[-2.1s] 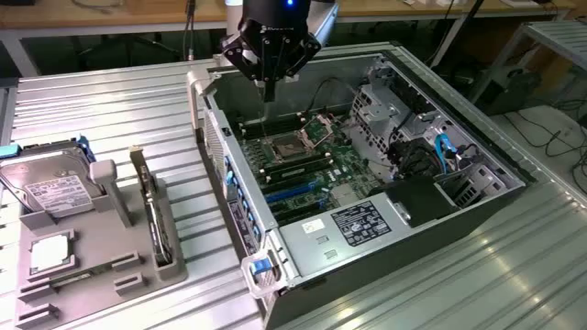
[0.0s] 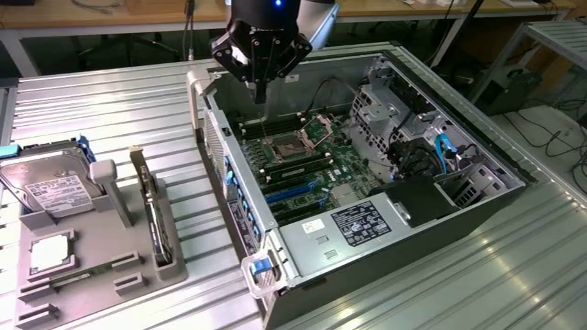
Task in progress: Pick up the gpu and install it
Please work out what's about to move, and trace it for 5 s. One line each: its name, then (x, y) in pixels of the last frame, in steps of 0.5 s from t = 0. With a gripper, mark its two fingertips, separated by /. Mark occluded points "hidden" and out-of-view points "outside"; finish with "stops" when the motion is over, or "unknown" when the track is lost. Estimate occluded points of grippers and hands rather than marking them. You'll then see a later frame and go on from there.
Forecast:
gripper: (259, 99)/(258, 99) (255, 100)/(255, 100) (253, 100)/(253, 100) (252, 101)/(251, 101) (250, 101)/(250, 101) (249, 102)/(248, 102) (247, 102)/(247, 102) (246, 103)/(245, 103) stops

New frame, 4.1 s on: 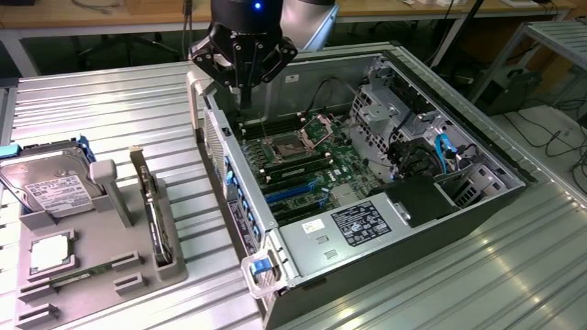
gripper: (244, 104)/(244, 104) (243, 105)/(243, 105) (242, 105)/(242, 105) (241, 106)/(240, 106) (239, 107)/(239, 107) (238, 108)/(238, 108) (237, 108)/(237, 108) (236, 109)/(236, 109) stops

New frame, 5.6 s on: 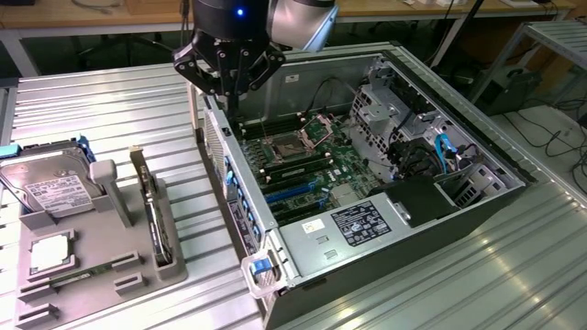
gripper: (232, 112)/(231, 112) (230, 113)/(230, 113) (229, 113)/(229, 113) (228, 114)/(227, 114) (227, 115)/(226, 115) (225, 116)/(225, 116) (222, 117)/(222, 117) (220, 118)/(219, 118) (216, 119)/(216, 119) (211, 122)/(211, 122) (178, 135)/(178, 135)

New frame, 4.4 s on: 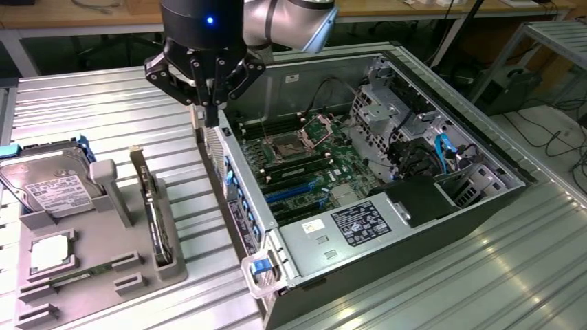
gripper: (212, 121)/(212, 121) (185, 132)/(185, 132) (170, 136)/(170, 136) (160, 138)/(160, 139) (151, 141)/(150, 141) (141, 143)/(140, 143) (132, 146)/(132, 146) (124, 148)/(123, 148) (120, 149)/(120, 149) stops

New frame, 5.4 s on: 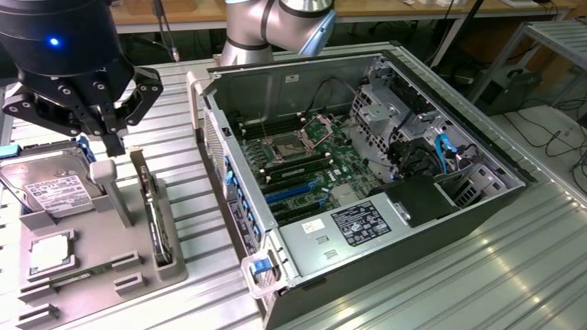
gripper: (118, 149)/(116, 150) (126, 148)/(106, 152) (135, 144)/(93, 153) (139, 146)/(91, 157) (144, 152)/(96, 163) (149, 154)/(95, 166) (151, 159)/(98, 172) (152, 164)/(101, 176) (156, 168)/(106, 181) (158, 173)/(110, 186) (160, 177)/(112, 190)

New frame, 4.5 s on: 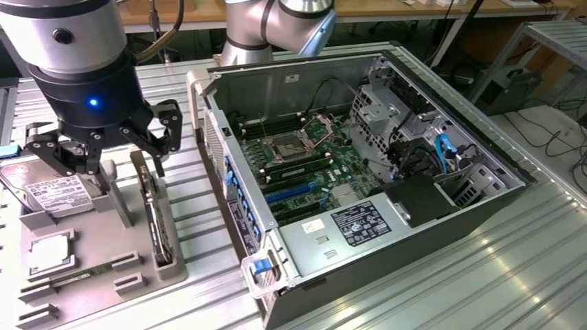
gripper: (158, 173)/(110, 186) (160, 177)/(112, 190) (161, 181)/(114, 194) (162, 185)/(116, 198) (163, 188)/(118, 202) (164, 190)/(119, 203) (165, 193)/(121, 207) (167, 198)/(123, 211) (168, 203)/(126, 216) (169, 206)/(128, 219) (170, 209)/(129, 223)

